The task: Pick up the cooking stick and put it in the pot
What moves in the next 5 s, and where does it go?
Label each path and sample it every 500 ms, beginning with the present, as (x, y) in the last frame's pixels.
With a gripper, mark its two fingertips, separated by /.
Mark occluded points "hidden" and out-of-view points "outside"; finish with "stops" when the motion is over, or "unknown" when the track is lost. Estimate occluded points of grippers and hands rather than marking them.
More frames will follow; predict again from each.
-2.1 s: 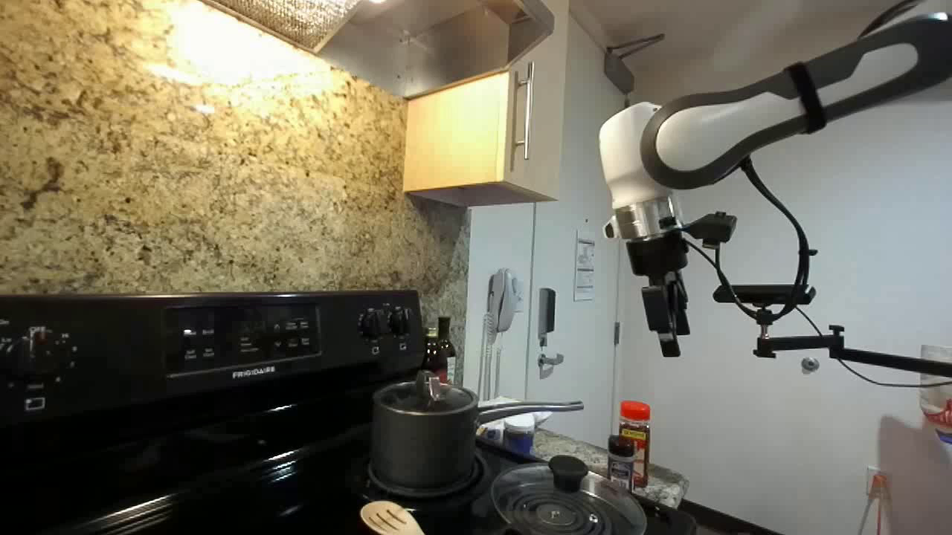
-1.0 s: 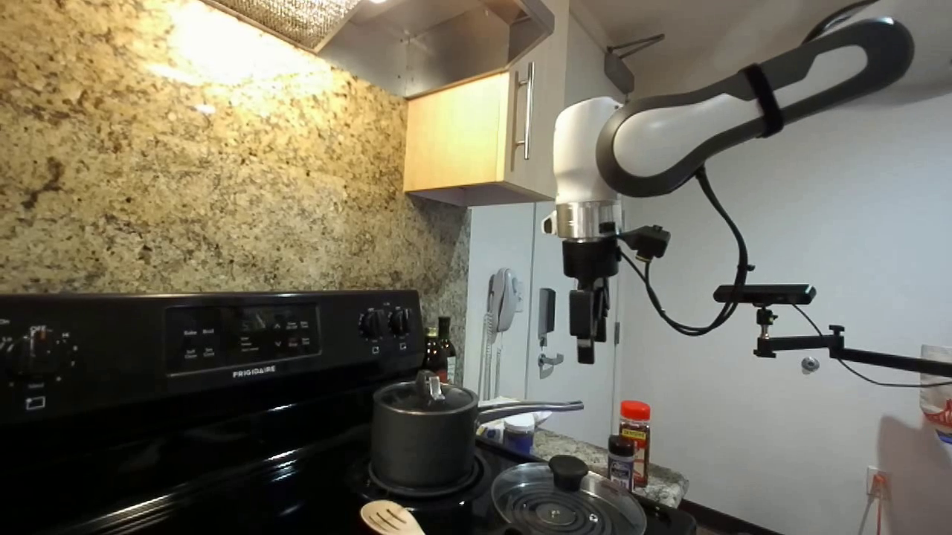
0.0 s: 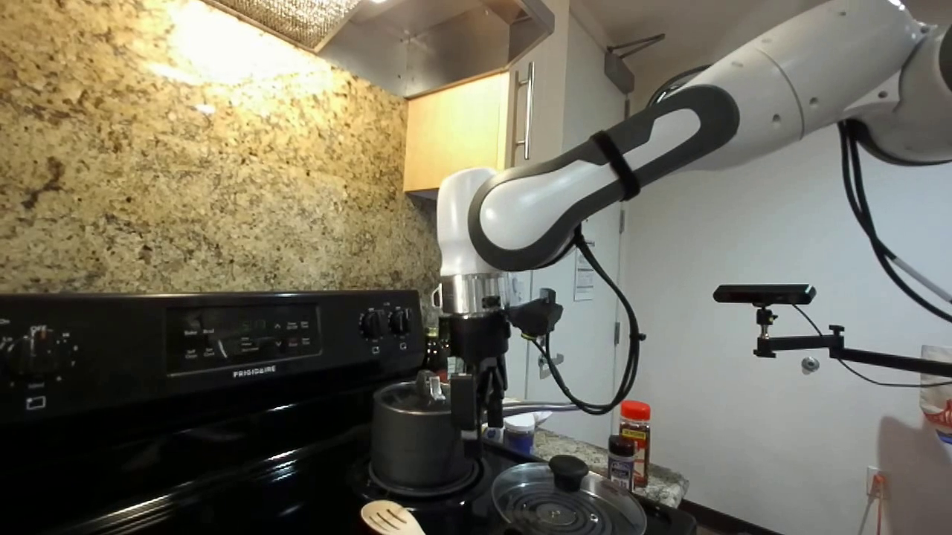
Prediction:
wooden slotted spoon: (405, 526) (405, 526) (405, 526) (405, 526) (405, 526) (405, 526) (406, 526) (418, 524) (444, 519) (468, 504) (490, 458)
gripper: (497, 427)/(477, 456) (493, 427)/(472, 456) (489, 464)/(461, 496) (493, 534)/outside outside outside outside outside outside (508, 519)/(497, 530) (522, 468)/(514, 480)

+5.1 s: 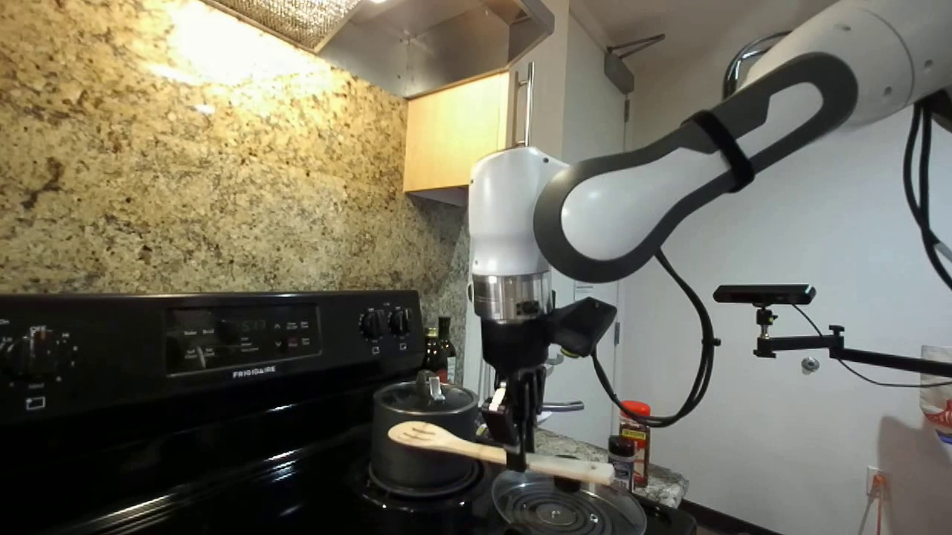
wooden slotted spoon: (492, 452) (478, 440) (454, 440) (427, 474) (415, 485) (376, 490) (362, 489) (365, 488) (369, 493) (372, 502) (378, 525)
gripper: (525, 459)/(517, 470) (528, 419)/(528, 431) (515, 413)/(523, 426) (487, 422)/(504, 437) (433, 451)/(454, 465) (368, 489)/(389, 505) (324, 517)/(342, 534) (316, 529)/outside outside outside (291, 512)/outside

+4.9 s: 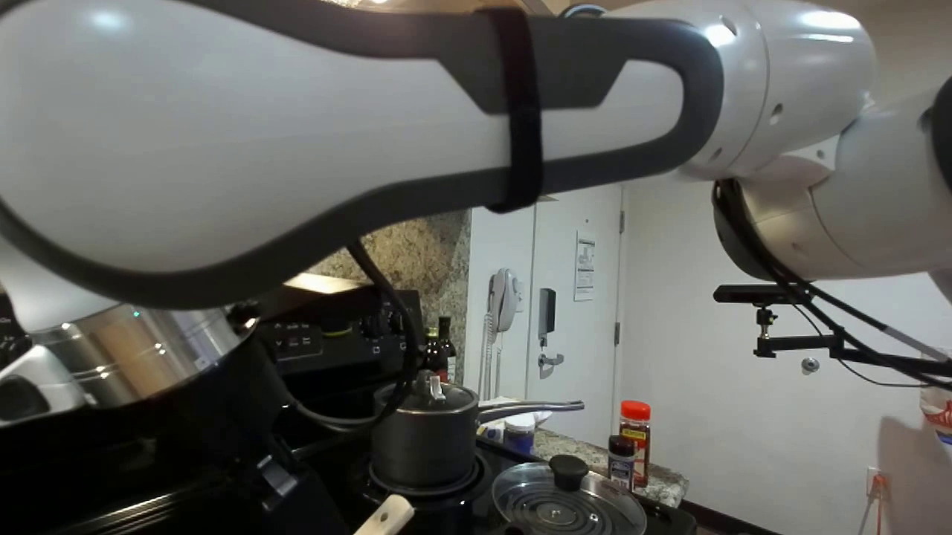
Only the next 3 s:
gripper: (294, 518)/outside (297, 442)/(337, 495) (351, 357)/(374, 390) (399, 344)/(415, 373) (451, 374)/(461, 413) (489, 411)/(485, 451) (524, 397)/(518, 432)

